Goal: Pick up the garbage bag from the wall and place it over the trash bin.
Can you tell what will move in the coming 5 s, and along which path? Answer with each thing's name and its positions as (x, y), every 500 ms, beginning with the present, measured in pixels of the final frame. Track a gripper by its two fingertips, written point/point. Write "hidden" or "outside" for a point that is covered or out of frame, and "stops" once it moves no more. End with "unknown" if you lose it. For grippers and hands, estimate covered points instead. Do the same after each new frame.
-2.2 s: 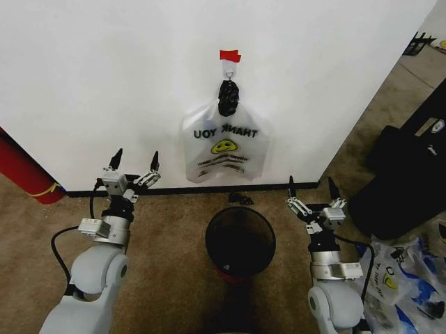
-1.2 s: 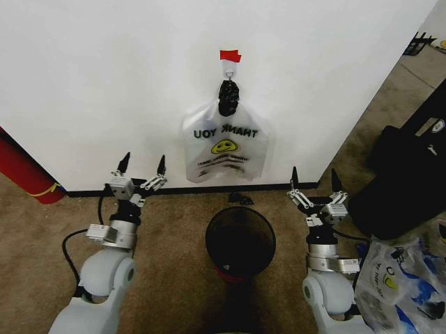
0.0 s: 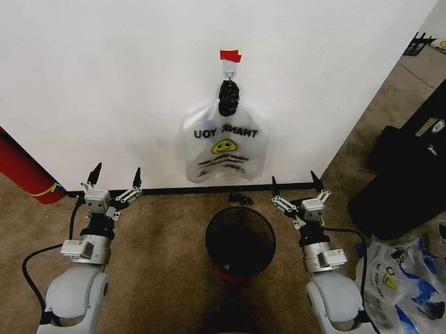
robot's left gripper: (102, 164)/(139, 168) (94, 164)/(132, 167) (90, 167)/(128, 170) (100, 169)/(137, 173) (98, 168)/(135, 171) (98, 167)/(134, 170) (100, 168)/(136, 172) (103, 168)/(139, 173) (105, 169)/(140, 174) stops
robot's right gripper: (310, 172)/(277, 178) (314, 171)/(279, 175) (298, 154)/(266, 158) (265, 125)/(236, 127) (250, 110)/(222, 112) (243, 109)/(222, 112) (238, 113)/(220, 117) (233, 110)/(225, 112) (231, 104)/(231, 104) (227, 122)/(227, 122) (238, 157)/(238, 157)

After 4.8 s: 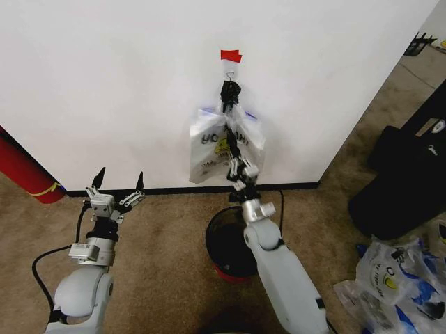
translucent plastic bag with blue handles: (226, 143) (228, 146) (239, 164) (240, 175) (249, 174) (253, 168) (239, 155) (231, 150) stops
robot's right gripper: (233, 146)/(232, 146) (247, 171)/(247, 171) (249, 194)/(249, 194) (253, 217)/(253, 217) (264, 240)/(264, 240) (268, 234)/(268, 234) (277, 199)/(273, 203) (286, 167)/(266, 179) (260, 166)/(241, 185) (247, 162)/(238, 171) (249, 165)/(249, 165)

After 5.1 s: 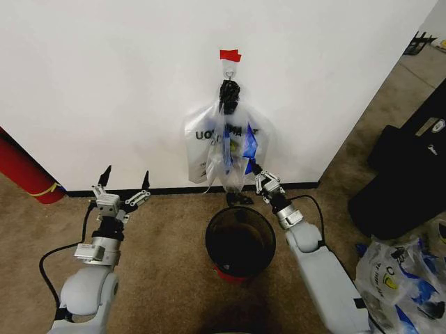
translucent plastic bag with blue handles: (233, 150) (245, 147) (242, 150) (240, 150) (239, 149) (239, 148) (238, 147) (237, 149) (239, 153) stops
robot's left gripper: (112, 167)/(147, 172) (165, 152)/(197, 166) (201, 149)/(226, 169) (231, 151)/(249, 171) (226, 153)/(240, 171) (220, 158)/(229, 170) (215, 157)/(216, 158) (214, 157)/(214, 157) (216, 149)/(216, 149) (213, 149)/(220, 153) (231, 146)/(244, 165)
robot's right gripper: (251, 161)/(251, 161) (273, 147)/(273, 147) (271, 160)/(271, 160) (270, 162)/(270, 162) (270, 161)/(270, 161) (268, 161)/(268, 161) (267, 163)/(267, 163) (271, 164)/(271, 164) (281, 167)/(281, 167) (278, 168)/(278, 167) (273, 166)/(273, 166)

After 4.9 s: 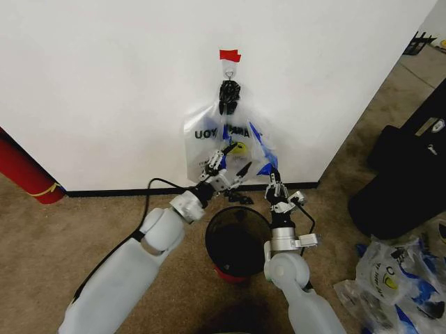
robot's left gripper: (234, 145)/(248, 163) (219, 147)/(228, 163) (220, 143)/(223, 148) (226, 150)/(227, 151) (221, 147)/(227, 160) (223, 146)/(227, 156) (222, 150)/(222, 150) (219, 154)/(219, 154) (221, 156)/(223, 158) (222, 150)/(232, 163) (223, 145)/(229, 157)
robot's right gripper: (273, 166)/(273, 166) (270, 168)/(269, 168) (271, 168)/(271, 168) (271, 168)/(271, 168) (272, 169)/(272, 169) (274, 169)/(274, 169) (274, 168)/(274, 168) (289, 164)/(289, 164) (290, 168)/(290, 168) (283, 167)/(283, 167) (281, 167)/(281, 167)

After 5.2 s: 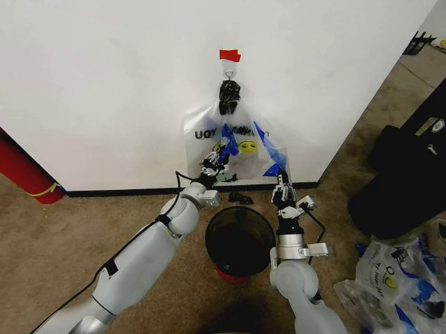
translucent plastic bag with blue handles: (247, 150) (249, 151) (252, 154) (250, 166) (246, 178) (247, 175) (239, 204) (237, 210) (240, 203) (238, 215) (237, 228)
robot's left gripper: (224, 147)/(228, 154) (228, 162)/(228, 162) (213, 167)/(213, 167) (195, 177)/(195, 177) (183, 163)/(183, 163) (169, 145)/(169, 145) (168, 172)/(168, 172) (183, 173)/(183, 173) (197, 177)/(197, 177) (200, 192)/(200, 192) (203, 226)/(203, 226)
robot's right gripper: (281, 167)/(281, 167) (286, 168)/(286, 168) (291, 175)/(291, 175) (310, 189)/(310, 189) (308, 186)/(308, 186) (325, 171)/(324, 171) (295, 184)/(295, 184) (293, 175)/(292, 175) (294, 179)/(294, 179) (283, 197)/(283, 198) (279, 234)/(279, 235)

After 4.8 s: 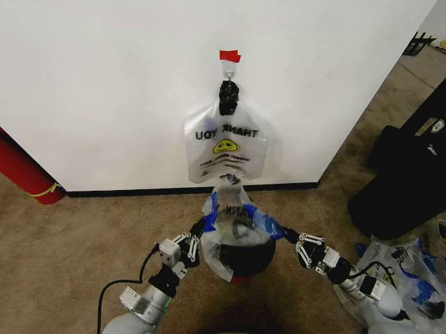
translucent plastic bag with blue handles: (236, 226) (238, 232) (240, 243) (238, 254) (239, 255) (239, 255) (243, 256) stops
robot's left gripper: (205, 220)/(205, 220) (207, 240)/(207, 240) (198, 269)/(198, 269) (186, 280)/(186, 280) (175, 285)/(175, 285) (178, 281)/(178, 281) (183, 257)/(181, 270) (185, 200)/(197, 226) (201, 196)/(218, 219) (215, 196)/(231, 218) (219, 199)/(232, 215)
robot's right gripper: (281, 230)/(280, 230) (280, 250)/(280, 251) (286, 262)/(286, 263) (283, 271)/(283, 271) (286, 269)/(286, 269) (286, 250)/(286, 250) (297, 238)/(296, 241) (314, 224)/(305, 239) (308, 222)/(291, 242) (313, 232)/(304, 259) (346, 198)/(323, 208)

